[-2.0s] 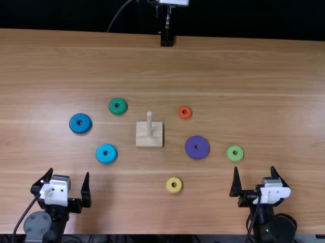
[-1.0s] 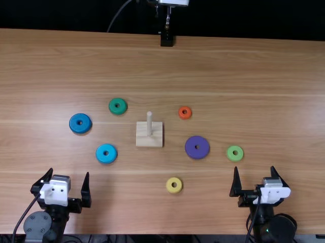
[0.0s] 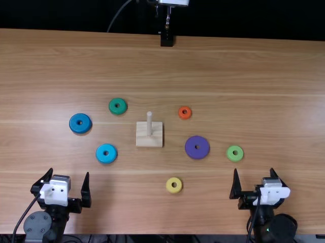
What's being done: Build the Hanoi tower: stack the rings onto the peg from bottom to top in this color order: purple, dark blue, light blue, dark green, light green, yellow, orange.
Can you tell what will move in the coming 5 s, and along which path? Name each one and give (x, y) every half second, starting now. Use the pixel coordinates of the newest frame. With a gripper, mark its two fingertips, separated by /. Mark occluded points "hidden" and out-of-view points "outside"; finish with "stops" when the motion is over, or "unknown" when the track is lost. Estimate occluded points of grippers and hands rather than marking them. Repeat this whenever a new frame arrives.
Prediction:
purple ring: (197, 147) (197, 147) (197, 147) (197, 147) (197, 147) (197, 147) (197, 147) (197, 147) (198, 147) hidden (182, 112)
robot's right gripper: (235, 168)/(269, 166) (241, 166)/(278, 162) (200, 138)/(234, 132) (185, 145)/(215, 138) (184, 151)/(212, 143) (181, 149)/(209, 141) (180, 150)/(207, 142) (183, 150)/(210, 143) (187, 148)/(210, 142) (187, 135)/(211, 130) (166, 114)/(193, 106)

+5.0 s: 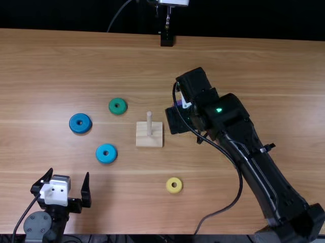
purple ring: (182, 112) (166, 100) (155, 105) (152, 105) (149, 108) (147, 110) (148, 124) (150, 139) (150, 142) stops
wooden peg with square base: (149, 133) (149, 133) (149, 133) (149, 133) (149, 133) (149, 133) (149, 137) (149, 141) stops
robot's right gripper: (166, 114)/(193, 106) (148, 109)/(175, 98) (139, 112)/(165, 100) (136, 114)/(162, 101) (133, 117)/(159, 104) (132, 118)/(158, 105) (139, 129)/(165, 116) (139, 132)/(168, 118) (132, 118)/(164, 103) (144, 95)/(180, 81) (236, 92)/(276, 91)

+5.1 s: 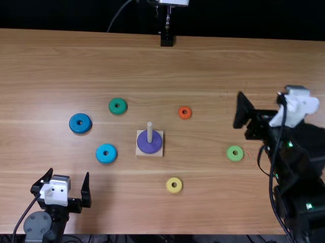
robot's left gripper: (54, 172)/(88, 175) (54, 172)/(88, 175) (54, 172)/(88, 175) (54, 172)/(88, 175) (54, 172)/(88, 175) (54, 172)/(88, 175) (54, 172)/(88, 175) (54, 172)/(88, 175) (54, 172)/(88, 175) (53, 172)/(87, 176) (31, 159)/(70, 159)
robot's right gripper: (244, 97)/(283, 98) (240, 154)/(280, 147) (240, 165)/(276, 162) (236, 168)/(271, 166) (237, 167)/(272, 166) stops

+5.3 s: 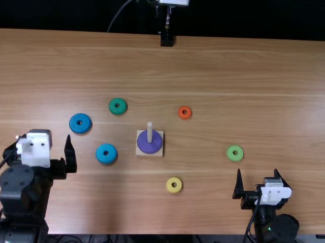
robot's left gripper: (27, 135)/(68, 135) (41, 118)/(77, 119) (59, 117)/(90, 118) (61, 121)/(90, 123) (62, 125)/(91, 127) (63, 128)/(92, 130) (63, 124)/(92, 127) (64, 124)/(92, 126) (67, 122)/(88, 124) (60, 127)/(84, 129) (87, 121)/(111, 128)

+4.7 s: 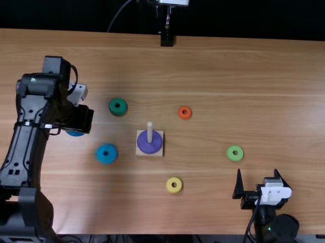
dark blue ring: (76, 126) hidden hidden hidden hidden hidden hidden hidden hidden (147, 143) (147, 143)
robot's left gripper: (69, 125)/(92, 129) (96, 120)/(121, 127) (116, 116)/(141, 124) (127, 116)/(152, 123) (133, 119)/(157, 126) (137, 119)/(161, 127) (137, 120)/(161, 129) (135, 126)/(158, 134) (134, 127)/(158, 135) (132, 128)/(160, 138) (123, 117)/(156, 126)

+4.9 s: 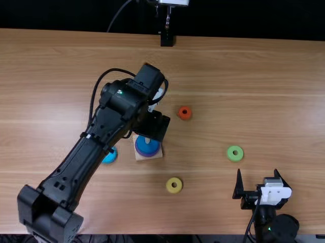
light blue ring: (106, 153) (106, 153) (106, 153) (106, 153) hidden hidden hidden hidden (106, 153) (104, 155) (102, 160)
robot's left gripper: (125, 122)/(157, 131) (107, 83)/(143, 90) (63, 133)/(98, 133) (74, 153)/(105, 161) (87, 149)/(116, 158) (87, 149)/(116, 158) (90, 149)/(118, 159) (91, 150)/(118, 160) (92, 150)/(117, 159) (97, 148)/(115, 155) (92, 153)/(111, 160)

